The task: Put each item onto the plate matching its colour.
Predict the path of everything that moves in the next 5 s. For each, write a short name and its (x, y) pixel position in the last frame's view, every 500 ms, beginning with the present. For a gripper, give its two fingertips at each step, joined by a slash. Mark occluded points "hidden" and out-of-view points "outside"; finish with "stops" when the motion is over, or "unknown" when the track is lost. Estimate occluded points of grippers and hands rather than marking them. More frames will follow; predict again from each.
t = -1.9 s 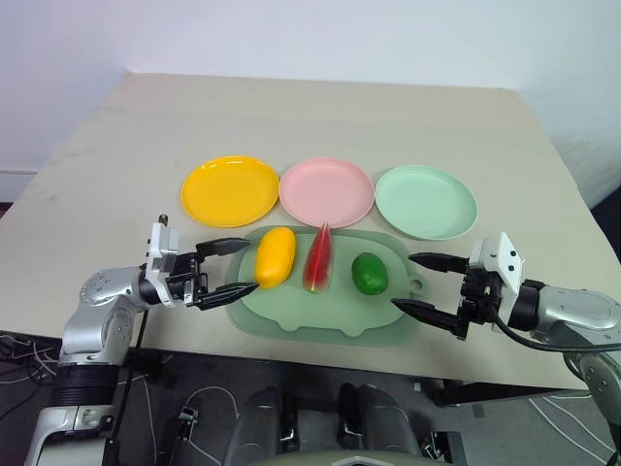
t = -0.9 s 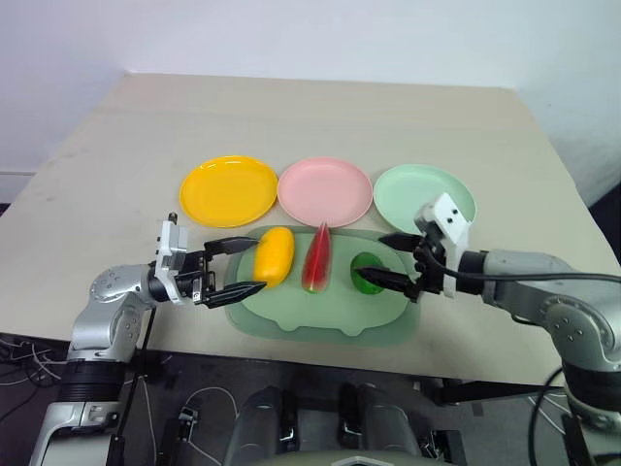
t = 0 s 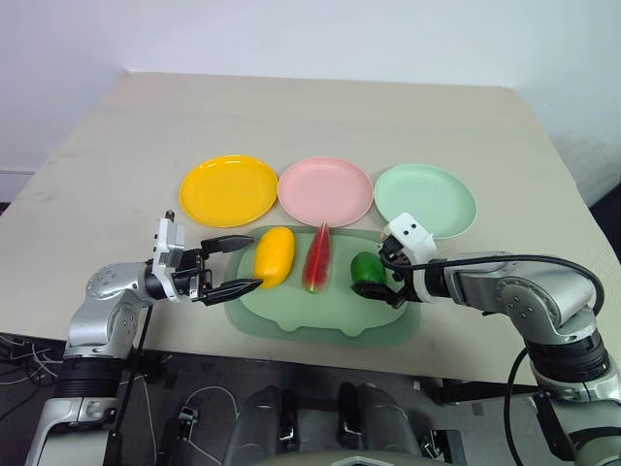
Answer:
green lime: (368, 272) (389, 243) (415, 208) (430, 185) (417, 180) (423, 180) (426, 181) hidden hidden hidden (428, 182)
red watermelon slice: (316, 259) (313, 259) (308, 258) (304, 257) (303, 257) (304, 257) (304, 257) (306, 260) (307, 263) stops
yellow mango: (274, 257) (270, 257) (265, 257) stops
left gripper: (255, 239)/(263, 281) (252, 238)/(260, 280) (249, 237)/(256, 280) (244, 238)/(253, 281) (242, 239)/(250, 281) (242, 240)/(251, 281) (241, 238)/(251, 280) (241, 240)/(250, 281) stops
right gripper: (378, 252)/(351, 286) (395, 225)/(370, 257) (415, 191)/(393, 220) (426, 170)/(406, 200) (396, 180)/(372, 191) (336, 209)/(315, 219) (314, 223)/(295, 236) (315, 232)/(294, 252) (317, 242)/(296, 269) (314, 251)/(292, 282) (309, 253)/(289, 275)

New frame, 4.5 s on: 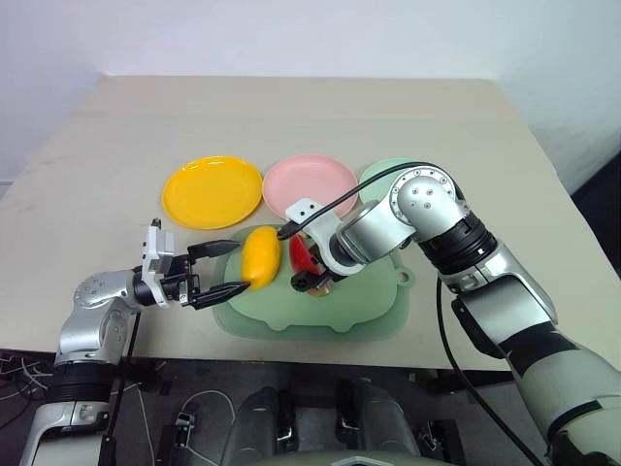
green lime: hidden (428, 182) (427, 182) (427, 182) (426, 182) (429, 182) (431, 183) (433, 184) (438, 185) (441, 186) (443, 188)
red watermelon slice: (308, 265) (306, 265) (313, 244) (323, 205) (329, 168) (314, 188) (316, 185) (318, 185) (323, 185) (326, 186) (328, 186)
yellow mango: (261, 257) (260, 257) (260, 257) (259, 257) (260, 257) (260, 257) (263, 257) (264, 256) (269, 255) (272, 254) (274, 253)
left gripper: (241, 244)/(251, 283) (241, 244)/(251, 284) (239, 243)/(250, 283) (236, 241)/(247, 281) (234, 240)/(245, 280) (234, 238)/(246, 278) (229, 232)/(244, 269) (222, 228)/(243, 255) (232, 207)/(261, 229) (244, 215)/(271, 233) (256, 230)/(279, 243)
right gripper: (314, 251)/(292, 282) (309, 253)/(289, 275) (313, 233)/(298, 249) (323, 197)/(307, 210) (329, 163)/(313, 172) (322, 173)/(301, 191) (316, 114)/(286, 135) (373, 164)/(360, 201) (381, 219)/(375, 266) (383, 225)/(378, 273) (384, 218)/(378, 265)

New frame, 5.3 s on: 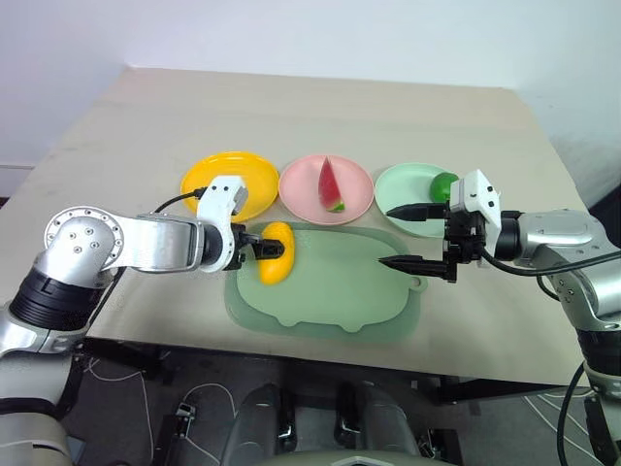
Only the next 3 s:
yellow mango: (276, 252) (273, 250) (270, 242) (258, 225) (231, 192) (228, 178) (229, 177)
left gripper: (264, 239)/(284, 249) (276, 245)/(295, 257) (276, 238)/(293, 247) (263, 223)/(279, 231) (234, 196)/(250, 203) (229, 182)/(247, 188) (210, 171)/(238, 180)
right gripper: (385, 214)/(377, 260) (392, 204)/(381, 250) (394, 199)/(382, 245) (392, 197)/(378, 242) (384, 198)/(369, 243) stops

